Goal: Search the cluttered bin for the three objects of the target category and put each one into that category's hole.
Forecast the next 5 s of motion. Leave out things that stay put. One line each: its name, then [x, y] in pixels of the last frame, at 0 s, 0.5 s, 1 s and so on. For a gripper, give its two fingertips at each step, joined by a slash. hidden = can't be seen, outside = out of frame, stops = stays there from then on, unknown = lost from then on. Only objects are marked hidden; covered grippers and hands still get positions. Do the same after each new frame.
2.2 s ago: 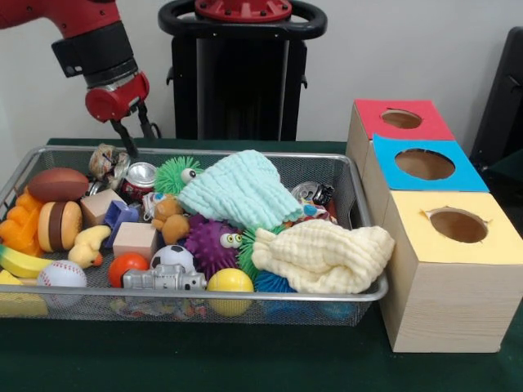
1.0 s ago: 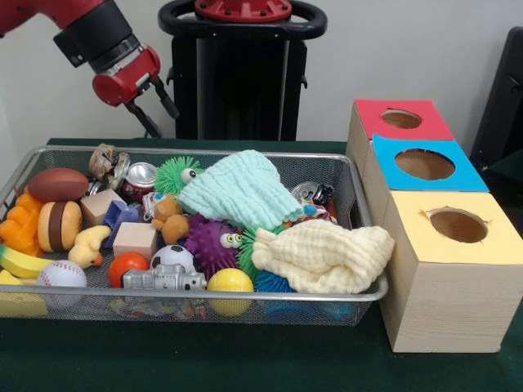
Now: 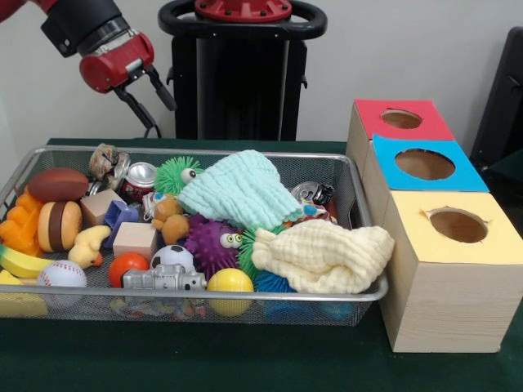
gripper: [173, 110]/[158, 122] [171, 121]/[154, 131] [170, 138]/[156, 144] [172, 144]/[159, 150] [187, 147]/[174, 154] [213, 151]/[200, 159] [207, 161]/[194, 168] [197, 175]/[188, 180] [190, 190]/[185, 196] [177, 194]/[173, 201] [175, 181]/[162, 190]

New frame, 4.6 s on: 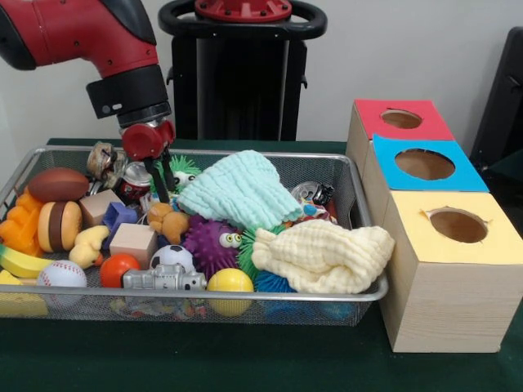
green spiky ball with eyes: [177, 180] [178, 180] [181, 180] [182, 180] [180, 179] [180, 180] [178, 179] [175, 179] [174, 178] [171, 172] [173, 148]
gripper: [177, 193]/[172, 200] [175, 180]/[161, 189] [179, 177]/[164, 187] [192, 180]/[181, 190] [184, 174]/[174, 186] [182, 176]/[175, 188] [170, 184]/[170, 185] [160, 182]/[160, 182] [157, 172]/[157, 172] [152, 136]/[152, 136] [166, 95]/[166, 95]

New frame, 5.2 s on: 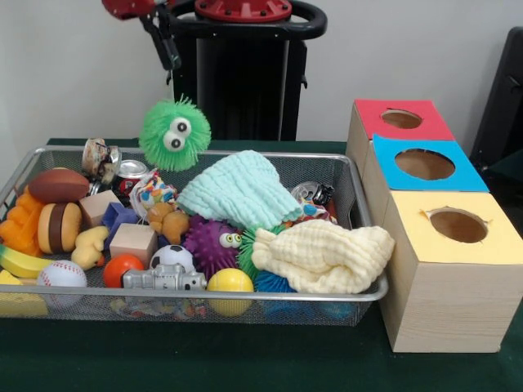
green spiky ball with eyes: [175, 135] [194, 105] [209, 90] [196, 91] [206, 90] [237, 98] [244, 105] [269, 151] [325, 174] [315, 192] [318, 194]
gripper: [175, 65]/[175, 65] [195, 23]/[195, 23] [201, 4]/[201, 4] [204, 0]/[204, 0] [210, 5]/[210, 5] [244, 19]/[244, 19] [262, 29]/[262, 29] [268, 34]/[265, 35] [269, 35]/[259, 36] [268, 37]/[258, 38] [242, 51]/[230, 54]

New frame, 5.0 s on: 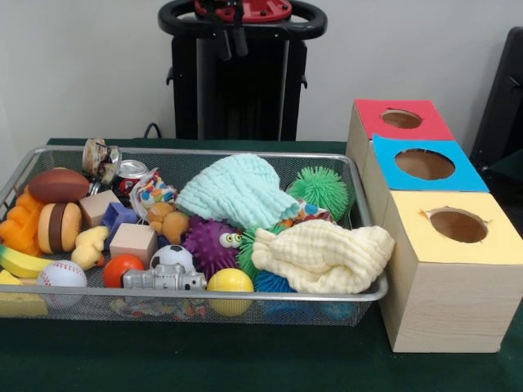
gripper: [242, 51]/[230, 54] [209, 61]/[194, 66] [190, 68]/[174, 75] [180, 75]/[163, 83] [188, 85]/[170, 94] [204, 110]/[190, 120] [206, 146]/[196, 158] [192, 166]/[180, 178] [182, 187]/[167, 199] [175, 204]/[159, 217] [173, 211]/[156, 225]

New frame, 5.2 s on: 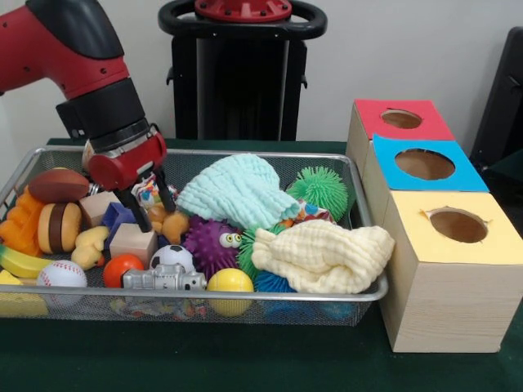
small brown plush bear: [168, 223] [166, 225] [164, 227] [162, 221] [156, 212] [158, 212] [163, 215] [167, 218] stops
gripper: [172, 214]/[156, 228] [165, 226]/[150, 240] [161, 230]/[148, 243] [155, 223]/[142, 237] [144, 211]/[129, 226] [141, 209]/[125, 224] [159, 212]/[145, 228] [160, 212]/[146, 228] [161, 212]/[147, 228] [172, 206]/[160, 222] [178, 196]/[168, 213]

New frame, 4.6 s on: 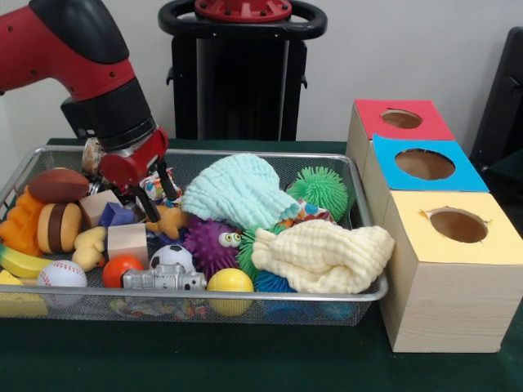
gripper: [175, 202]/[164, 219] [177, 197]/[169, 211] [174, 204]/[174, 204] [173, 203]/[173, 203] [175, 170]/[175, 170] [172, 128]/[172, 128] [167, 127]/[167, 127] [149, 125]/[149, 125] [152, 137]/[152, 137] [164, 154]/[164, 154] [148, 162]/[148, 162]

